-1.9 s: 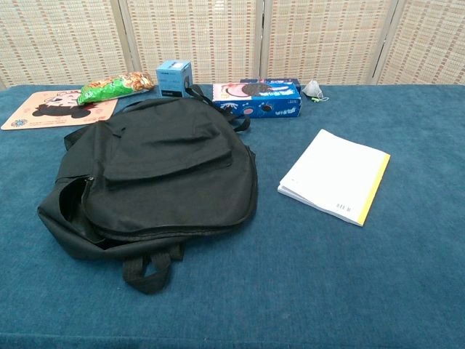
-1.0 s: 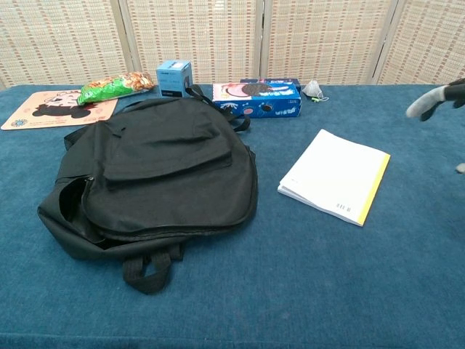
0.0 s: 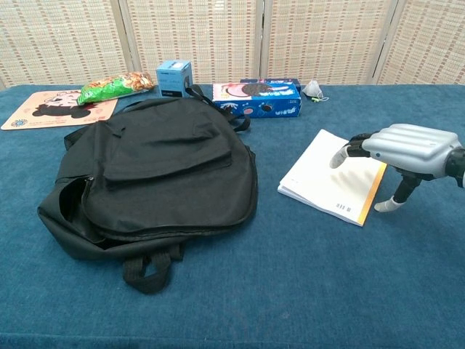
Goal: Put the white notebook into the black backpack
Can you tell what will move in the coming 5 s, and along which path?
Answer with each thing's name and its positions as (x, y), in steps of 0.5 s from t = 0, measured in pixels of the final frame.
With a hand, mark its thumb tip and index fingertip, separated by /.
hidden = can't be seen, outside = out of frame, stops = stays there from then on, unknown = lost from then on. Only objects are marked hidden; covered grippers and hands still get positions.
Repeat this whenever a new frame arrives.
white notebook with yellow spine: (337, 176) (337, 176) (333, 174) (327, 167) (311, 149) (310, 134) (310, 133) (318, 117) (357, 80) (401, 51) (415, 54)
left robot hand: outside outside outside outside outside outside outside outside outside (51, 163)/(101, 102) (98, 210)/(153, 159)
right robot hand: (376, 207)/(333, 166) (372, 208)/(329, 168) (365, 207)/(323, 169) (355, 196)/(321, 168) (336, 160)/(318, 155) (332, 135)/(320, 131) (333, 143)/(327, 137) (347, 111)/(344, 104) (393, 58)/(389, 48) (445, 16)/(439, 3) (462, 16)/(457, 1)

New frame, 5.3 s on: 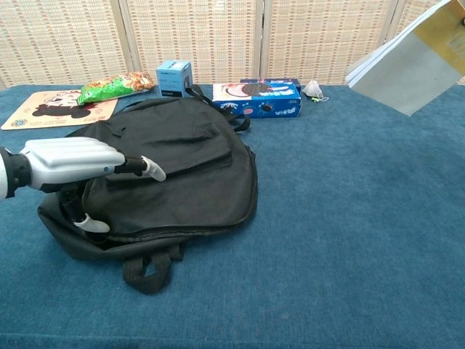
white notebook with yellow spine: (417, 57) (423, 57) (426, 53) (419, 43) (358, 40) (238, 57) (162, 93) (99, 131) (123, 195) (135, 193) (143, 184)
black backpack: (154, 182) (154, 182) (154, 182) (154, 181) (153, 175) (154, 168) (154, 166) (154, 164) (153, 164) stops
left robot hand: (108, 229)/(163, 178) (124, 224)/(167, 182) (141, 199)/(158, 178) (144, 165)/(146, 153) (140, 118)/(141, 105) (133, 96)/(134, 82) (130, 90)/(130, 76) (129, 87)/(126, 73) (126, 88)/(121, 73) (121, 88)/(115, 71) (117, 85)/(111, 69)
right robot hand: (464, 20)/(461, 4) (464, 18)/(464, 2) (464, 13)/(464, 1) (464, 2)/(463, 0) (409, 0)/(398, 0) (302, 0)/(285, 0) (216, 38)/(203, 34) (137, 86)/(132, 77) (162, 161)/(156, 154) (182, 172)/(176, 165) (189, 168)/(183, 162)

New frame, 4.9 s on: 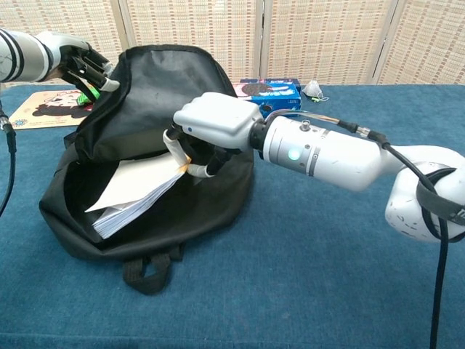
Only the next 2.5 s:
white notebook with yellow spine: (142, 185) (145, 181) (148, 179) (152, 179) (152, 179) hidden
black backpack: (152, 161) (151, 160) (151, 159) (151, 162) (152, 171) (154, 180)
left robot hand: (118, 85)/(111, 69) (115, 83)/(109, 67) (112, 83)/(105, 67) (96, 90)/(102, 82) (61, 96)/(84, 93) (24, 93)/(44, 74)
right robot hand: (189, 169)/(183, 162) (190, 168)/(184, 162) (196, 169)/(171, 147) (238, 154)/(183, 101) (329, 124)/(277, 70) (436, 109)/(398, 78)

